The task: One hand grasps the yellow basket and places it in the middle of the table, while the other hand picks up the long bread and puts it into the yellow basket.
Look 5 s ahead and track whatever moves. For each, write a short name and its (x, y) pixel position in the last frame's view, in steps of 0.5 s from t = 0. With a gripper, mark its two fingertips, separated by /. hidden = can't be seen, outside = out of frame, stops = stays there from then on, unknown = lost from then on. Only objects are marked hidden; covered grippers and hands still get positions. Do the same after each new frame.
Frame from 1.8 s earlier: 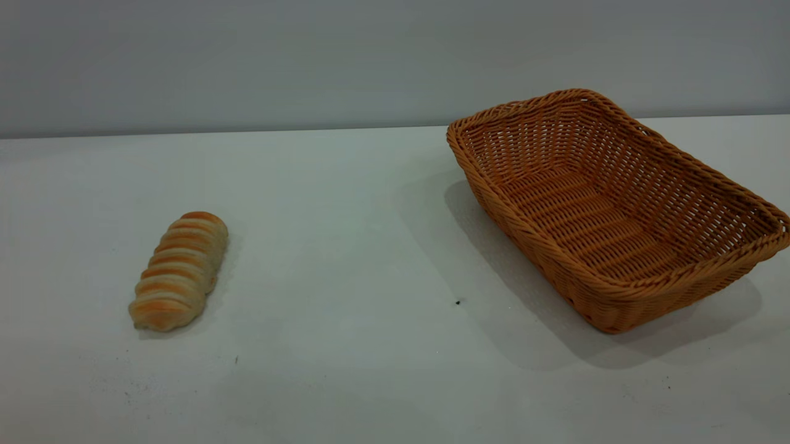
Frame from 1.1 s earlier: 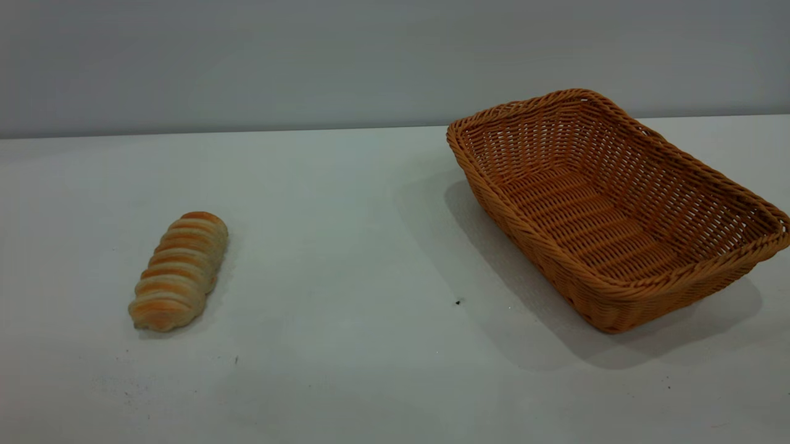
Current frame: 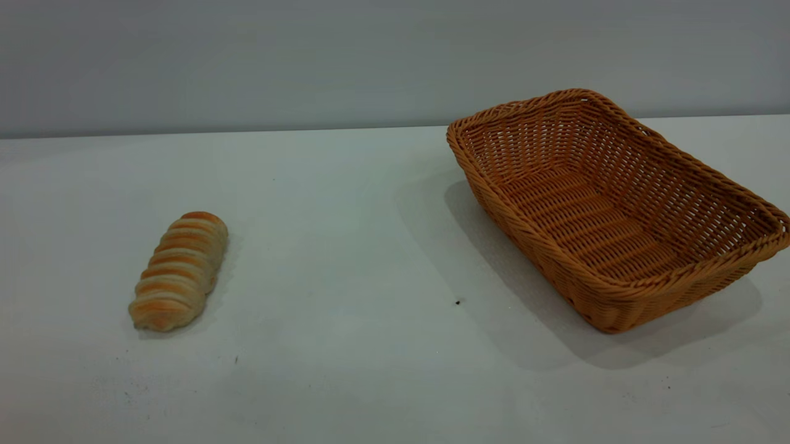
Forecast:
woven wicker basket: (614, 210) (614, 210) (614, 210) (614, 210) (614, 210) (614, 210) (607, 211) (577, 215) (548, 219) (503, 237) (434, 261)
robot's right gripper: outside outside outside (744, 178)/outside (726, 209)/outside (726, 224)/(788, 261) (712, 256)/(766, 292) (669, 256)/(707, 280) (668, 274)/(696, 292) (664, 273)/(673, 277) (562, 241)/(571, 244)

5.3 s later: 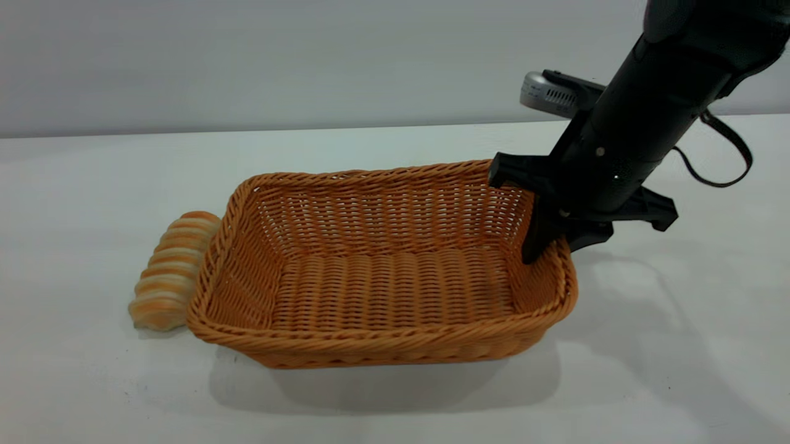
woven wicker basket: (385, 264) (385, 265) (385, 265) (385, 265) (385, 265) (385, 265) (396, 266) (407, 266) stops
long striped bread: (179, 270) (179, 270) (179, 270) (179, 270) (179, 270) (181, 268) (196, 265) (201, 215) (185, 122) (315, 152) (351, 203)
robot's left gripper: outside outside outside (12, 208)/(72, 198) (81, 230)/(132, 222) (114, 266)/(161, 259) (182, 264)/(224, 260) (188, 263)/(195, 263) (172, 123)/(180, 122) (311, 146)/(318, 146) (332, 200)/(351, 204)
robot's right gripper: (532, 251)/(541, 253) (506, 248)/(566, 252) (532, 153)/(583, 147) (631, 7)/outside outside outside stops

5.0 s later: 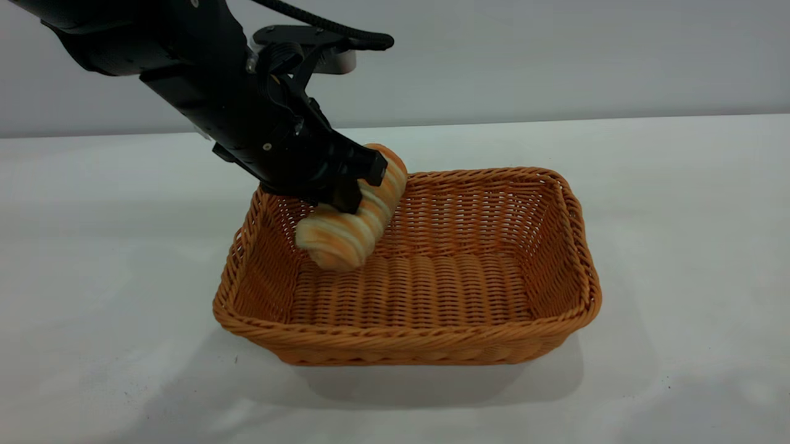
long striped bread: (353, 207) (357, 232) (359, 247) stops
robot's left gripper: (330, 199)/(353, 203) (318, 148)/(369, 159) (245, 61)/(289, 74) outside outside outside outside outside outside outside outside

